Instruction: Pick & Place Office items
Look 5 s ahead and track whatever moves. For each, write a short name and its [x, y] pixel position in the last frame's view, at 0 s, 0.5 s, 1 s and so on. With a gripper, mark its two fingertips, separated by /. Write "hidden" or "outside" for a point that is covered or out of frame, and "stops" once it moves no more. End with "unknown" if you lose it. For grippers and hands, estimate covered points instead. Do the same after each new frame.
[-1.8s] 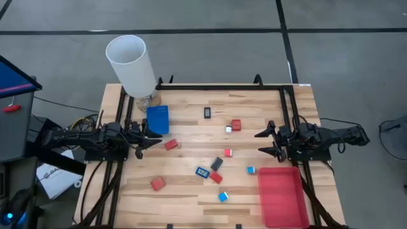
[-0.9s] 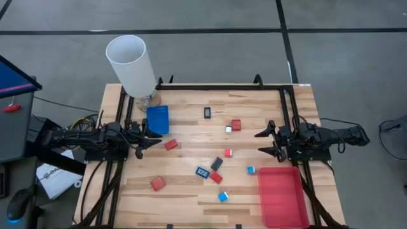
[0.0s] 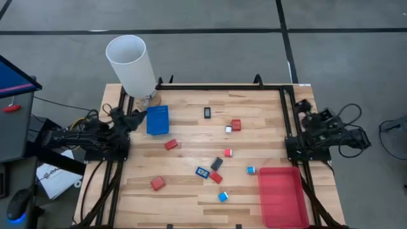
robot's left gripper: [147, 111]/[145, 113] [143, 105]/[142, 106] [155, 104]/[152, 105] [150, 103]/[147, 105] [156, 120]/[151, 121] [160, 156]/[161, 160] [143, 185]/[146, 199] [148, 182]/[157, 195] [152, 178]/[161, 191] [153, 175]/[162, 187] [154, 176]/[163, 188]
robot's right gripper: [315, 117]/[306, 103] [328, 101]/[317, 91] [311, 102]/[300, 94] [305, 94]/[293, 90] [303, 102]/[288, 96] [307, 91]/[291, 83] [326, 87]/[308, 76] [328, 87]/[309, 76] [331, 88]/[312, 77] [330, 87]/[311, 76] [328, 87]/[309, 76]

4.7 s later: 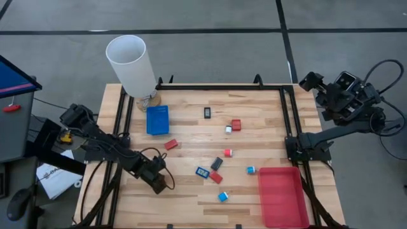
red rectangular stamp: hidden hidden hidden [177, 158] [191, 139] [198, 116] [211, 90] [218, 78] [220, 77] stops
robot's left gripper: [154, 175]/[163, 187] [154, 176]/[162, 187] [161, 172]/[166, 177] [181, 159]/[183, 163] [196, 134]/[193, 136] [208, 103]/[204, 103] [210, 75]/[209, 70] [218, 71]/[216, 67] [221, 71]/[218, 68] [222, 72]/[220, 69] [224, 76]/[222, 73]
robot's right gripper: [327, 88]/[308, 76] [328, 87]/[309, 75] [328, 88]/[309, 76] [327, 90]/[309, 78] [277, 103]/[271, 92] [264, 107]/[262, 94] [248, 96]/[260, 82] [225, 93]/[238, 79] [217, 92]/[228, 77] [216, 90]/[227, 75] [217, 87]/[228, 73]

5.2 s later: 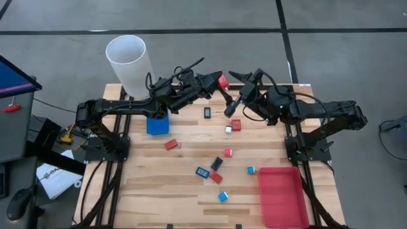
red rectangular stamp: [223, 80] [225, 76] [240, 82] [255, 98] hidden hidden hidden hidden hidden [263, 188] [263, 188]
robot's left gripper: [224, 77]/[222, 74] [224, 77]/[222, 73] [215, 86]/[209, 94] [171, 93]/[170, 102] [173, 112]/[173, 118] [181, 119]/[181, 125] [181, 118]/[182, 123] [181, 117]/[182, 122] [181, 116]/[182, 121] [178, 125]/[179, 131] [183, 141]/[182, 152]
robot's right gripper: [218, 85]/[229, 71] [221, 81]/[225, 76] [240, 75]/[245, 70] [260, 124]/[264, 121] [275, 164]/[280, 163] [276, 188]/[281, 187] [270, 190]/[275, 189] [265, 188]/[270, 187] [261, 186]/[272, 182] [257, 159]/[266, 156] [257, 137]/[263, 134]

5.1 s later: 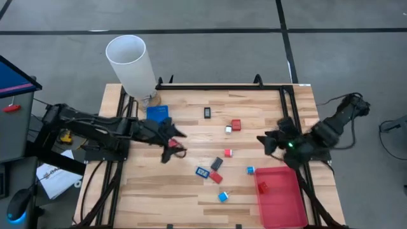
robot's left gripper: [188, 135]/[188, 147] [184, 118]/[186, 130] [176, 114]/[178, 127] [171, 115]/[172, 128] [170, 115]/[171, 128] [170, 114]/[171, 127] stops
robot's right gripper: [257, 136]/[264, 132] [248, 116]/[258, 117] [235, 119]/[249, 117] [228, 125]/[243, 123] [230, 127]/[245, 126] [232, 123]/[246, 123] [236, 123]/[244, 123] [238, 131]/[242, 131] [267, 169]/[271, 170] [274, 181]/[279, 181] [271, 187]/[275, 187]

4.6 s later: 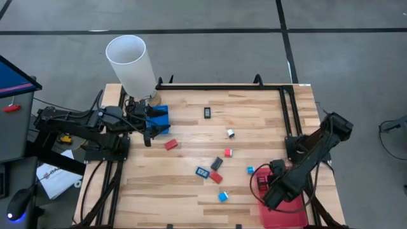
robot's left gripper: [168, 113]/[171, 125] [169, 112]/[171, 124] [169, 112]/[171, 123] [168, 110]/[171, 122] [168, 110]/[171, 121] [167, 120]/[170, 131] [166, 121]/[169, 132] [167, 119]/[170, 130] [167, 120]/[170, 131] [167, 123]/[169, 134] [167, 124]/[169, 135]
robot's right gripper: [274, 182]/[279, 181] [270, 187]/[275, 186] [267, 186]/[274, 186] [271, 181]/[280, 181] [247, 173]/[254, 172] [230, 158]/[236, 153] [237, 152]/[238, 143] [232, 155]/[231, 147] [227, 157]/[226, 149] [229, 157]/[229, 152] [262, 178]/[263, 173]

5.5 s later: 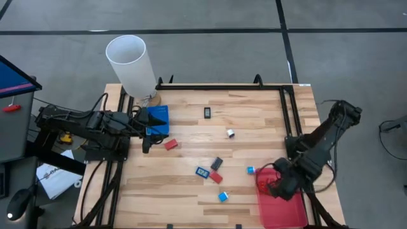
robot's right gripper: [283, 189]/[288, 186] [280, 184]/[285, 182] [285, 179]/[290, 178] [277, 177]/[287, 173] [255, 164]/[261, 157] [246, 159]/[248, 150] [242, 167]/[245, 157] [245, 172]/[247, 161] [252, 174]/[253, 162] [250, 174]/[251, 163] [249, 171]/[249, 166]

